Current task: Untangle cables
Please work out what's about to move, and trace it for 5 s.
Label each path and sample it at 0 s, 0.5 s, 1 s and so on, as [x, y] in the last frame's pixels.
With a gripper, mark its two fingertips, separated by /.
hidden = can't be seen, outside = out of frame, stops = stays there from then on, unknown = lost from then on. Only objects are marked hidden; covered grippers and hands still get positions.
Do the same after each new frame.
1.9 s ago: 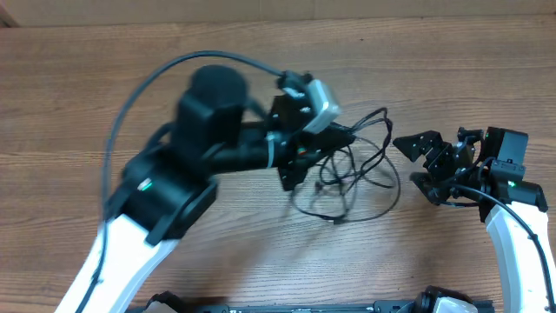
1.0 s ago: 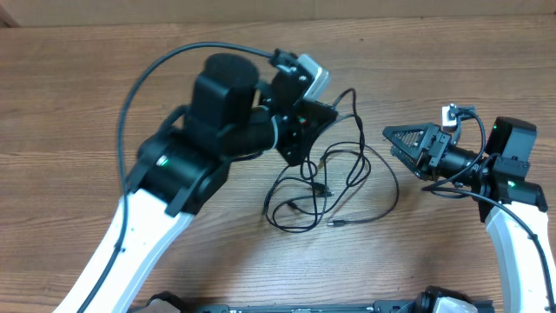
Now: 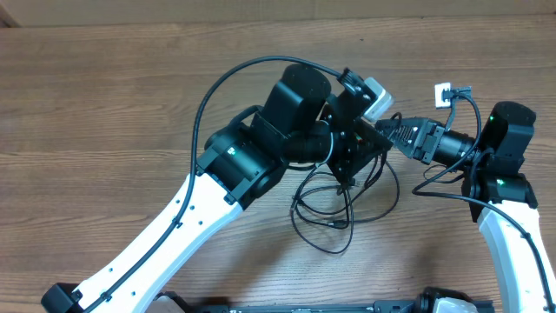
thick black cable with silver plugs: [356, 172] [371, 169] [387, 165] [353, 146] [336, 149] [349, 144] [353, 134] [355, 121] [345, 110] [310, 89] [254, 77]
thin black USB cable: [328, 210] [344, 205] [361, 200] [347, 194] [320, 202] [321, 202] [323, 199] [324, 193] stops
looped black USB cable: [352, 191] [363, 192] [374, 193] [367, 183] [350, 182] stops
robot's left gripper: [391, 145]/[391, 145] [421, 143]/[422, 143] [422, 149]/[422, 149] [343, 112]/[343, 112] [351, 102]/[351, 102] [361, 97]/[361, 97] [375, 73]/[375, 74] [381, 57]/[381, 57] [363, 39]/[363, 40] outside outside
robot's right gripper: [377, 124]/[381, 123] [382, 126]/[386, 129] [397, 136]/[405, 142] [396, 143]/[405, 151] [372, 133]/[377, 133] [375, 142]/[372, 130] [372, 141]/[371, 135] [356, 141]/[357, 140] [363, 145]/[364, 145] [366, 146]/[368, 147] [371, 148]/[372, 149]

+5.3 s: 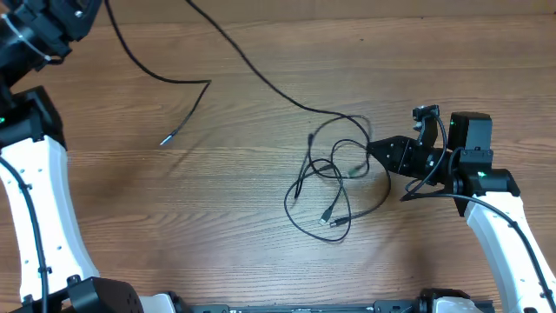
thick black cable with silver plugs: [217, 74] [237, 87] [258, 100] [278, 113] [291, 117] [317, 130] [314, 143] [305, 145] [296, 128] [293, 120] [288, 114]
robot's left gripper: outside outside [203, 12]/[203, 12] [243, 39]/[243, 39] [274, 58]/[274, 58] [310, 67]/[310, 68] [297, 70]/[297, 70] [296, 108]/[296, 109] [273, 43]/[273, 43] [273, 49]/[273, 49] [258, 41]/[258, 41]
robot's right gripper: [370, 147]/[376, 149] [365, 145]/[381, 151] [362, 139]/[389, 148] [362, 141]/[390, 153] [356, 142]/[381, 154] [362, 140]/[389, 152] [354, 146]/[381, 158] [338, 143]/[348, 147] [321, 163]/[324, 165] [316, 176]/[320, 178] [317, 181]/[320, 182]

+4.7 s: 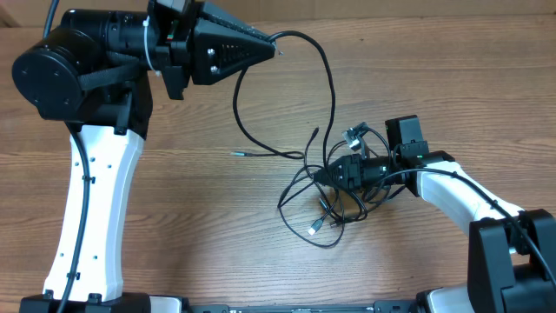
thick black cable with silver plugs: [292, 122] [285, 109] [216, 94] [142, 83] [73, 84] [99, 99] [72, 135] [45, 172] [54, 178] [65, 187] [65, 202]
thin black USB cable: [317, 202] [317, 202] [322, 195] [328, 190] stops
looped black USB cable: [353, 187] [353, 187] [359, 182] [366, 178] [372, 178] stops
robot's left gripper: [271, 49]/[271, 49] [254, 39]/[254, 40] [200, 11]/[200, 11] outside outside outside outside outside outside outside [14, 195]/outside
robot's right gripper: [316, 178]/[320, 180] [318, 182]/[319, 182] [338, 178]/[338, 178] [412, 171]/[412, 171] [400, 161]/[423, 185] stops

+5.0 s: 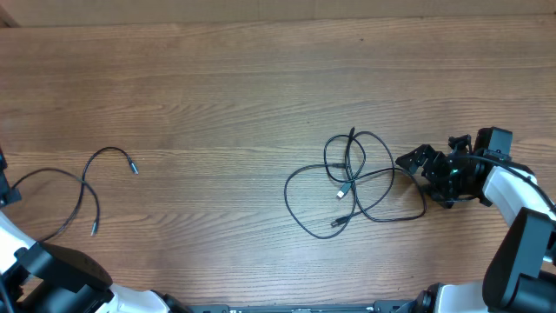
robot's left gripper: [14, 195]/outside [30, 184]/[30, 134] [117, 118]/[153, 88] [239, 137]/[274, 139] [283, 173]/[319, 187] [286, 176]/[322, 191] [301, 174]/[334, 192] [323, 172]/[360, 172] [320, 181]/[360, 190] [337, 185]/[373, 200] [332, 199]/[364, 214]

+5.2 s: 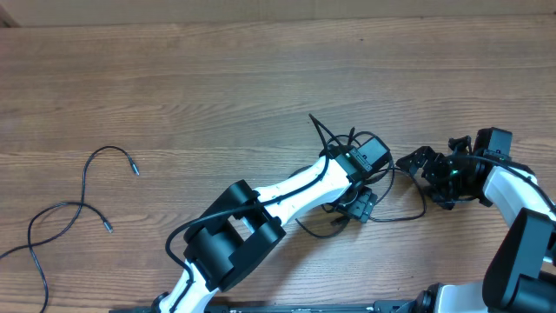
thin black USB cable: [332, 190] [330, 189] [320, 189] [346, 143] [222, 57] [207, 78] [100, 74] [73, 92] [43, 84] [46, 106] [46, 127]
looped black USB cable: [372, 178] [369, 177] [367, 177] [363, 146] [341, 150] stops
robot's left gripper: [331, 201]/[362, 215] [340, 202]/[349, 206] [331, 211]/[331, 212] [348, 80]/[348, 80] outside outside [31, 12]/[31, 12] outside outside outside [26, 131]/[43, 92]

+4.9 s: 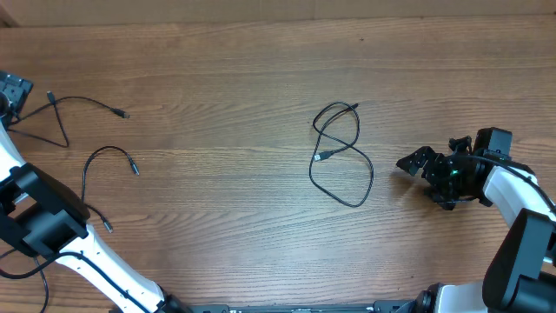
thin black USB cable: [48, 122] [42, 142] stops
looped black USB cable: [341, 150] [341, 150] [341, 150] [341, 150] [341, 150] [338, 150] [334, 150] [309, 133] [236, 99] [177, 92] [171, 92]
robot's left gripper: [6, 132]/[24, 93] [44, 160]/[64, 121] [4, 137]/[31, 91] [152, 83]/[196, 66] [283, 101]/[321, 102] [320, 129]/[357, 134] [299, 129]/[328, 133] [268, 119]/[281, 120] [195, 83]/[195, 83] [121, 107]/[153, 90] [113, 77]/[150, 63]

